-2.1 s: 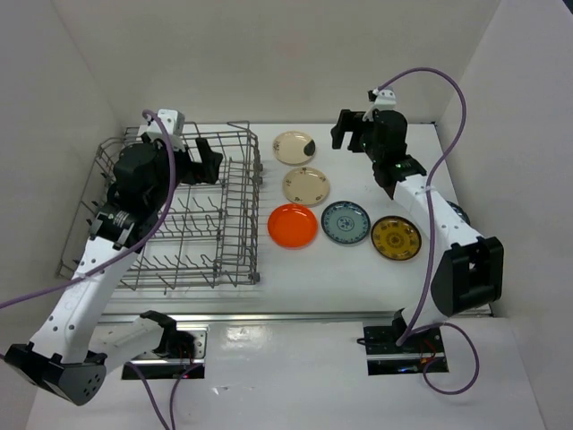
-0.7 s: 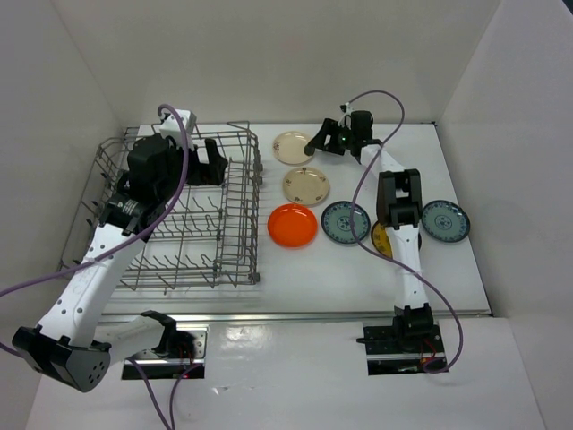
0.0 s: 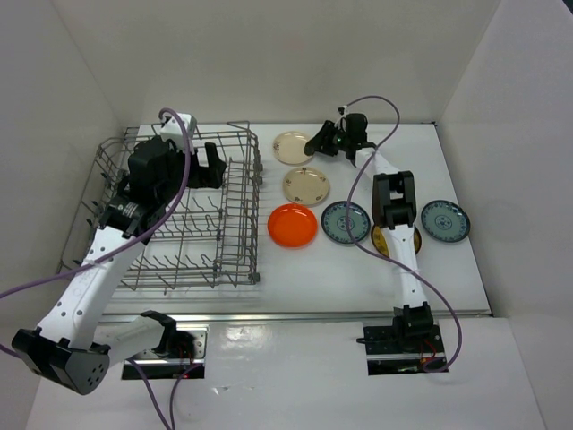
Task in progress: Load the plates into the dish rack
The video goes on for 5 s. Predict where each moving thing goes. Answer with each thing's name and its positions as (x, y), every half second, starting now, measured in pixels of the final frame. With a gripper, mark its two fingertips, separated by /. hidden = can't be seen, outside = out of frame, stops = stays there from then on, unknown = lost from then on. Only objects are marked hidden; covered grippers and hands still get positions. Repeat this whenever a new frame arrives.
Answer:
cream plate with dark patch: (295, 148) (299, 147) (295, 110) (282, 115) (255, 129) (212, 124) (155, 145) (125, 163) (106, 174) (102, 184) (109, 189)
robot's left gripper: (191, 158)/(224, 163) (182, 159)/(217, 163) (205, 135)/(236, 141) (233, 121)/(257, 128) (253, 128)/(253, 128) (197, 121)/(197, 121) (140, 143)/(140, 143) (95, 151)/(95, 151) (88, 168)/(88, 168) (85, 178)/(85, 178) (92, 183)/(92, 183)
robot's right gripper: (306, 146)/(312, 149) (313, 148)/(313, 148) (324, 91)/(324, 91) (306, 106)/(306, 106) (291, 115)/(291, 115) (303, 127)/(324, 117) (310, 149)/(330, 148) (318, 163)/(335, 164) (325, 177)/(338, 178) stops

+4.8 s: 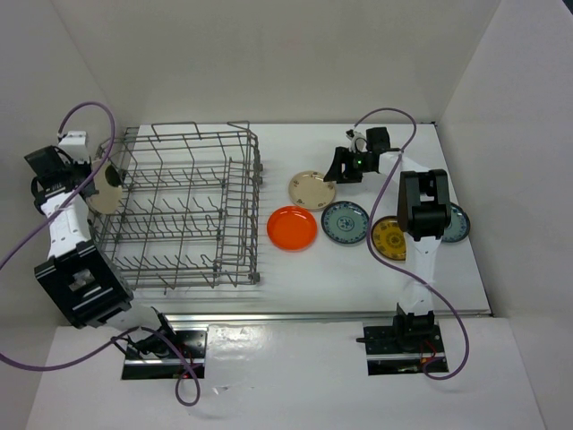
cream plate with dark patch: (105, 186) (116, 192) (119, 191) stops
beige floral plate: (312, 190) (312, 190) (310, 190) (313, 189) (325, 126) (286, 117) (276, 121) (218, 99) (134, 132) (119, 161) (115, 177)
robot's left gripper: (88, 183)/(88, 183) (102, 189)/(102, 189) (96, 186)/(113, 185) (69, 150)/(105, 148) (165, 106)/(188, 114) (241, 124)/(255, 133) (262, 126)/(262, 126) (203, 107)/(204, 107) (120, 142)/(120, 142) (102, 172)/(102, 172) (93, 182)/(93, 182)
robot's right gripper: (324, 180)/(336, 182) (325, 181)/(336, 182) (325, 184)/(333, 185) (330, 186)/(330, 186) (349, 118)/(349, 118) (308, 101)/(308, 101) (300, 105)/(300, 105) (322, 139)/(343, 131) (324, 174)/(338, 171) (304, 190)/(315, 182) (305, 196)/(314, 188)

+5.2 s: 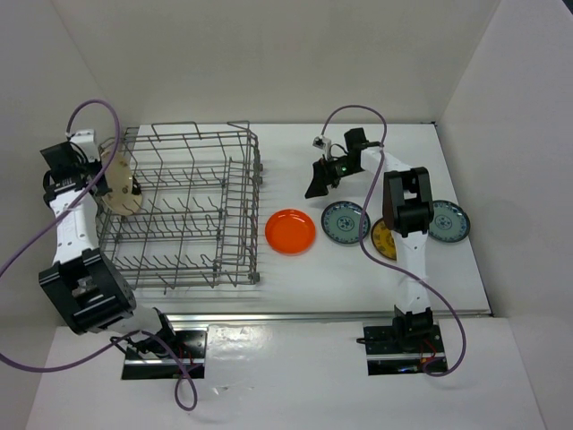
beige floral plate: (116, 180) (124, 184) (129, 189) (134, 191) stops
orange plate: (290, 231) (290, 231) (290, 231) (290, 231) (289, 233) (287, 239) (293, 231) (315, 162) (302, 116) (278, 124) (229, 119)
robot's left gripper: (102, 185)/(102, 185) (108, 188)/(108, 188) (119, 193)/(119, 193) (108, 196)/(129, 192) (84, 169)/(119, 161) (85, 149)/(120, 142) (87, 147)/(123, 140) (156, 121)/(183, 125) (244, 130)/(262, 140) (269, 127)/(271, 128) (221, 118)/(221, 118)
robot's right gripper: (305, 197)/(313, 189) (306, 200)/(313, 191) (305, 202)/(312, 193) (303, 206)/(310, 197) (301, 215)/(307, 207) (298, 231)/(300, 230) (309, 229)/(309, 229) (340, 148)/(340, 148) (326, 105)/(326, 105) (307, 115)/(307, 115) (306, 153)/(325, 141)

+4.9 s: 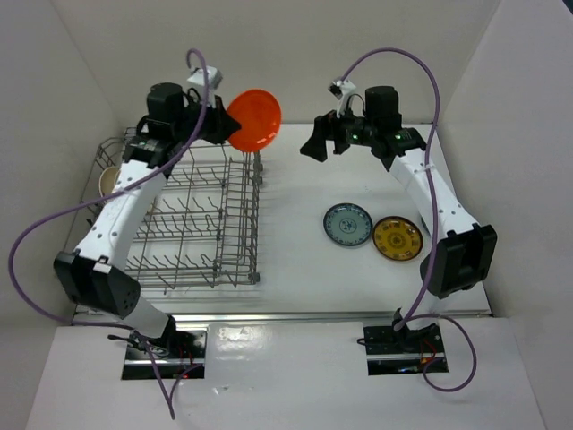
orange plate: (252, 120) (152, 124) (129, 163) (131, 176) (140, 180) (145, 185) (148, 189) stops
blue patterned plate: (348, 225) (348, 225) (348, 225) (348, 225) (348, 225) (348, 225) (348, 225) (348, 225) (335, 231) (308, 237) (326, 160)
robot's left gripper: (238, 124)/(238, 124) (133, 146)/(133, 146) (112, 177)/(112, 177) (115, 177)/(115, 177) (128, 184)/(129, 184) (135, 190)/(135, 190) (123, 177)/(154, 177) (105, 129)/(144, 129) (123, 124)/(159, 124) (132, 126)/(168, 126) (214, 137)/(237, 145)
robot's right gripper: (302, 149)/(321, 136) (315, 177)/(333, 167) (315, 189)/(331, 177) (315, 188)/(331, 177) (316, 190)/(331, 179) (335, 185)/(349, 174) (343, 193)/(356, 183) (358, 209)/(368, 206) (340, 219)/(346, 219) (322, 231)/(322, 231) (350, 155)/(350, 155)

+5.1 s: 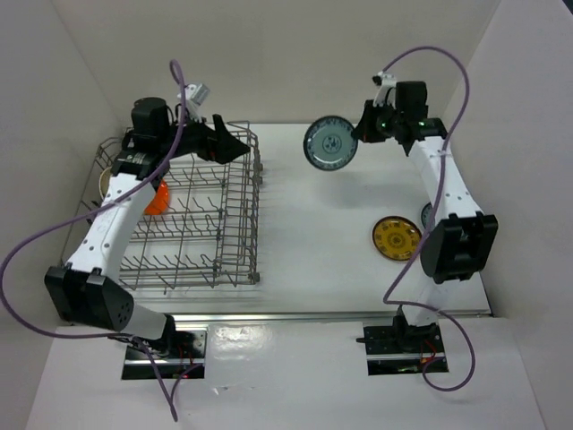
blue patterned plate: (330, 143) (310, 135) (281, 131) (240, 132) (190, 141) (159, 151) (152, 158) (145, 166) (146, 180) (153, 184) (159, 188)
yellow patterned plate: (397, 238) (397, 238) (397, 238) (397, 238) (397, 238) (391, 233) (373, 219) (356, 206) (344, 196) stops
robot's left gripper: (230, 141)/(250, 148) (280, 140)/(291, 147) (285, 136)/(285, 136) (200, 114)/(201, 114) (170, 147)/(171, 147) (141, 163)/(142, 162) (141, 174)/(142, 173) (128, 174)/(129, 174) (133, 184)/(134, 183) (149, 193)/(150, 193) (142, 193)/(164, 190)
robot's right gripper: (353, 134)/(353, 134) (333, 120)/(333, 120) (322, 136)/(338, 129) (382, 164)/(410, 174) (383, 222)/(408, 237) (378, 231)/(392, 239) (374, 223)/(375, 223) (337, 199)/(338, 199) (325, 194)/(327, 195) (330, 168)/(341, 172) (370, 182)/(387, 191)

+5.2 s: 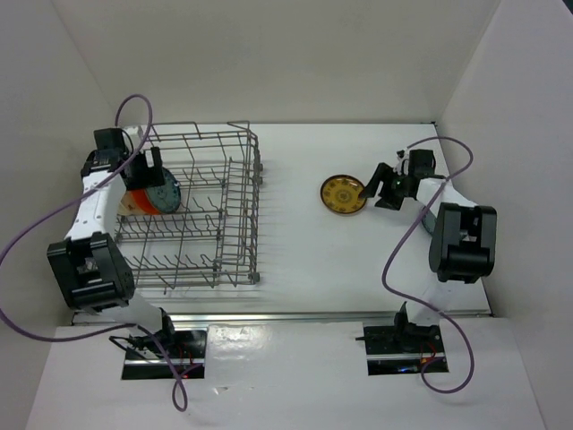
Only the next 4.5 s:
yellow patterned plate: (344, 194) (340, 192) (337, 188) (326, 164) (297, 139) (267, 133) (188, 119) (169, 153) (174, 166) (173, 166)
robot's left gripper: (134, 186)/(164, 182) (129, 147)/(162, 146) (193, 159)/(215, 160) (262, 139)/(278, 143) (280, 138)/(288, 141) (271, 135)/(272, 135) (175, 108)/(176, 108) (157, 166)/(158, 166) (164, 173)/(165, 173) (163, 170)/(163, 170)
robot's right gripper: (360, 194)/(376, 203) (353, 198)/(365, 206) (357, 194)/(357, 194) (346, 135)/(346, 135) (321, 132)/(321, 132) (320, 136)/(339, 135) (408, 163)/(408, 163) (417, 209)/(417, 209) (440, 216)/(440, 216) (437, 226)/(437, 226)

